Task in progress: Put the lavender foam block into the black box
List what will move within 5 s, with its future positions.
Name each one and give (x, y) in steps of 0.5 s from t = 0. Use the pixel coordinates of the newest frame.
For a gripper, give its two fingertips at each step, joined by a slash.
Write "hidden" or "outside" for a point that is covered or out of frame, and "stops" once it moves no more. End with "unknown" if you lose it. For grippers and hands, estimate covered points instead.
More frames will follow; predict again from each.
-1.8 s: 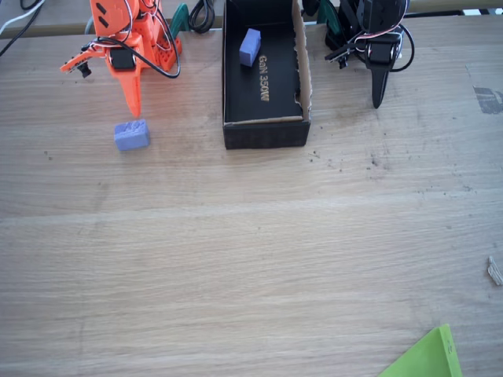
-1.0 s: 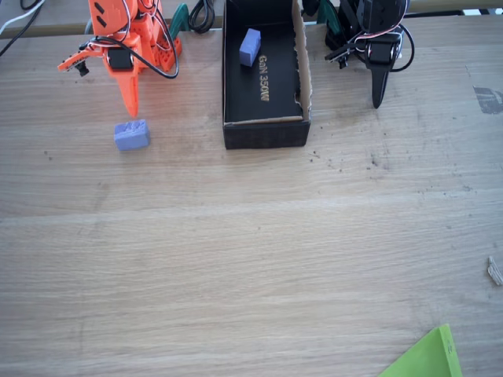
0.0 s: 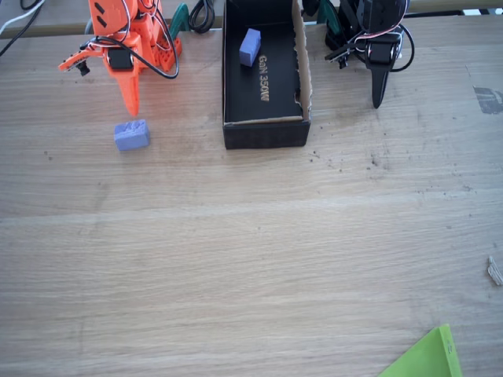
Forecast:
left gripper: (135, 116)/(137, 114) (134, 116)/(135, 114) (133, 115)/(134, 112) (130, 115)/(132, 113) (128, 115)/(130, 113) (128, 114)/(130, 112) (128, 115)/(129, 112) (126, 117)/(128, 115) (123, 120)/(125, 117) (119, 123)/(122, 119) (115, 122)/(118, 119)

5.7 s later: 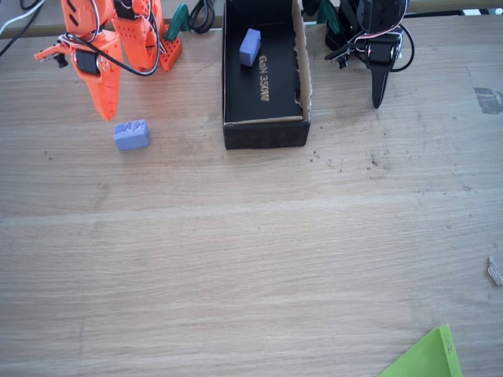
left gripper: (108, 121)/(112, 117) (112, 121)/(115, 117) (112, 121)/(116, 116) (110, 122)/(116, 115) (110, 123)/(119, 114) (109, 124)/(121, 113) (106, 124)/(120, 111) (102, 124)/(120, 110) (99, 123)/(119, 109) (104, 124)/(121, 110) (111, 125)/(125, 110)

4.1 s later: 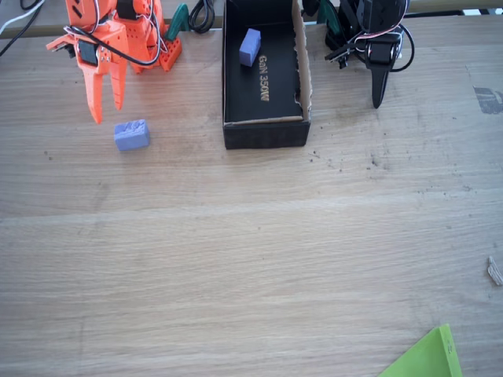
left gripper: (98, 123)/(119, 109) (105, 124)/(122, 110) (112, 125)/(126, 110) (114, 127)/(128, 111) (106, 126)/(125, 113) (96, 125)/(119, 112) (100, 125)/(117, 111) (105, 125)/(114, 114) (105, 122)/(111, 115) (108, 117)/(110, 114) (101, 114)/(105, 111)

